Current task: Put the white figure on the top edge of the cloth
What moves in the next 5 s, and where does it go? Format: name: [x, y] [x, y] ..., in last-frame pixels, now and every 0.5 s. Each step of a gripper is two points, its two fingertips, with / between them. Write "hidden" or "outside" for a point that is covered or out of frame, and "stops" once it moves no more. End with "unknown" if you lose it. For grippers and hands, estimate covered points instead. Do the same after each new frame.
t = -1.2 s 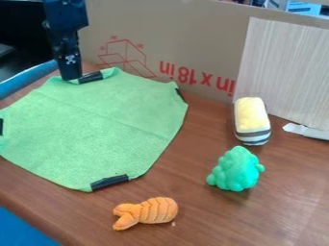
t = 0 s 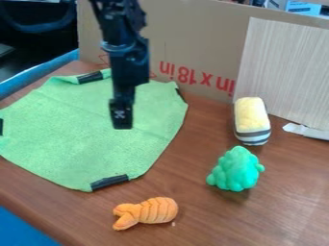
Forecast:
yellow and white striped plush toy: [252, 121] [252, 121] [252, 121] [253, 122] [252, 122] [252, 123] [251, 123] [250, 124] [250, 124] [235, 118] [209, 109]
black robot gripper: [119, 112]/[122, 128] [163, 99]/[181, 117] [206, 102]/[235, 114] [244, 111]/[277, 122] [242, 113]/[267, 122] [233, 113]/[245, 117] [216, 106]/[223, 108] [199, 92]/[213, 98] [214, 103]/[243, 115] [208, 111]/[236, 123] [187, 110]/[211, 121]

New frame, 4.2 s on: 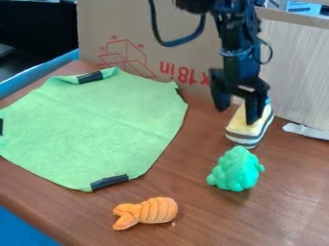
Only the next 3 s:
yellow and white striped plush toy: [250, 124] [225, 114] [199, 105] [151, 95] [140, 88] [143, 86] [146, 93]
black robot gripper: [221, 111]/[251, 124] [200, 111]/[226, 122] [178, 110]/[201, 120] [133, 103]/[157, 109] [124, 100]/[149, 100] [126, 96]/[155, 95] [126, 87]/[155, 87]

